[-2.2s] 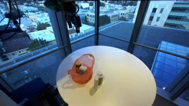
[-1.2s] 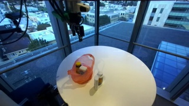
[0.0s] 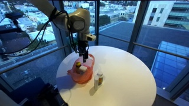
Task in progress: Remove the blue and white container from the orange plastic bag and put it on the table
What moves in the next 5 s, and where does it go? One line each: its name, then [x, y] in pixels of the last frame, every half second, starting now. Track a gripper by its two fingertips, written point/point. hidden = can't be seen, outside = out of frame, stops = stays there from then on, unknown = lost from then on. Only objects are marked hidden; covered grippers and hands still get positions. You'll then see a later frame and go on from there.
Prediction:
gripper: [84, 62]/[81, 57] [85, 65]/[81, 60] [84, 68]/[82, 63] [83, 71]/[81, 65] [84, 71]/[83, 66] [85, 71]/[84, 65] [85, 70]/[84, 65] [85, 71]/[84, 65] [83, 72]/[82, 67] [80, 74]/[80, 68] [79, 75]/[78, 69]

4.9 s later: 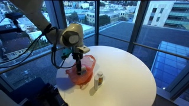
gripper: [79, 75]/[79, 69] [80, 74]/[78, 68] [82, 72]/[78, 67] [87, 72]/[83, 66] [90, 71]/[87, 66] [89, 69]/[86, 64] [88, 68]/[85, 64] [85, 69]/[82, 65] [85, 69]/[82, 65] [85, 70]/[82, 66] [85, 72]/[82, 69]

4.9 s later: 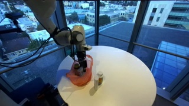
blue and white container: [81, 72] [82, 72] [84, 69] [87, 63] [91, 60] [93, 61] [94, 64] [95, 66] [97, 68] [97, 70] [97, 71]
gripper: [85, 72]/[82, 68] [85, 72]/[83, 70] [87, 67]/[85, 65] [88, 62]/[86, 59] [92, 58]/[90, 56] [95, 61]/[93, 58] [94, 64]/[92, 61] [97, 66]/[95, 63] [99, 67]/[97, 64] [99, 69]/[97, 66] [99, 70]/[96, 67]

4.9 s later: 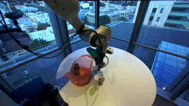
gripper: [99, 70]/[96, 67] [100, 71]/[96, 65] [100, 66]/[95, 60] [100, 62]/[95, 56] [99, 64]/[94, 58] [98, 65]/[94, 59] [98, 66]/[93, 60] stops

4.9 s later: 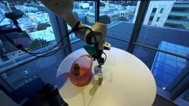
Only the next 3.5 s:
gripper: [99, 67]/[94, 61] [99, 66]/[94, 60] [98, 66]/[94, 60] [99, 67]/[94, 61] [99, 68]/[94, 62] [99, 65]/[94, 59] [97, 60]/[92, 54] [91, 54]/[85, 49]

